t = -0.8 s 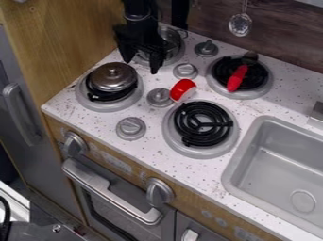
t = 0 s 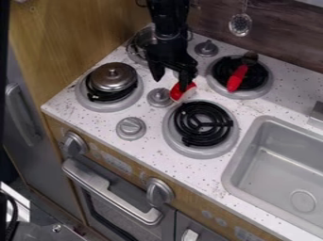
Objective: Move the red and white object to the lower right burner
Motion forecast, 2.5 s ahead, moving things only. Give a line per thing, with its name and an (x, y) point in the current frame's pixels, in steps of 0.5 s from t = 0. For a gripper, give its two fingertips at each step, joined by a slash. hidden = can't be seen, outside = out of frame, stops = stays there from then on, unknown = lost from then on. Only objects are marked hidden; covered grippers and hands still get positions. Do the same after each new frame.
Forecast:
red and white toy sushi: (183, 91) (186, 89) (189, 88) (192, 90) (192, 106) (194, 122)
black robot gripper: (157, 81)/(183, 92) (166, 84)/(188, 94) (175, 87)/(194, 96) (182, 91)/(199, 100) (182, 107)/(199, 116) (182, 122)/(203, 132)

